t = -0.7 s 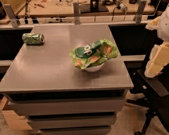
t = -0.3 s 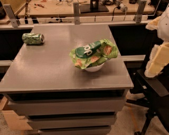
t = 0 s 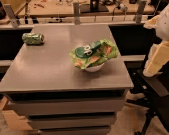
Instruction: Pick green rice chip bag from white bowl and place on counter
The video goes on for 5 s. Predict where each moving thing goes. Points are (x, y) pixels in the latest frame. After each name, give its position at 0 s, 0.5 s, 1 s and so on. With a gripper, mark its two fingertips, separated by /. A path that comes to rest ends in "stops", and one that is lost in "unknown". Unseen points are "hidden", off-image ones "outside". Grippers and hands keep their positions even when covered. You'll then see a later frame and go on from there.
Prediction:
green rice chip bag: (93, 54) (93, 54) (93, 54) (93, 54) (93, 54) (93, 54) (93, 54) (94, 54) (94, 53) (95, 48) (94, 36)
robot gripper: (147, 75)/(145, 26) (131, 68)/(120, 22) (117, 65)/(99, 22) (106, 64)/(85, 26) (104, 64)/(81, 30) (105, 64)/(85, 33) (105, 60)/(91, 37) (103, 53)/(96, 40) (101, 48)/(98, 42) (101, 42)/(99, 36) (102, 29)/(99, 23)

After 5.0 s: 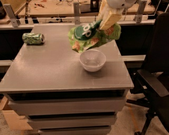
green rice chip bag: (94, 36) (93, 32) (90, 27) (87, 24) (85, 25) (85, 30) (84, 32) (83, 33) (86, 37) (88, 40) (87, 40)
robot gripper: (102, 29)/(99, 23) (100, 25)/(98, 19) (97, 21)/(95, 16) (94, 19)/(92, 14) (91, 21)/(90, 16) (90, 26)/(88, 22) (88, 28)/(87, 24) (88, 28)/(87, 24) (89, 34)/(86, 18) (92, 38)/(89, 10) (98, 36)/(96, 6)

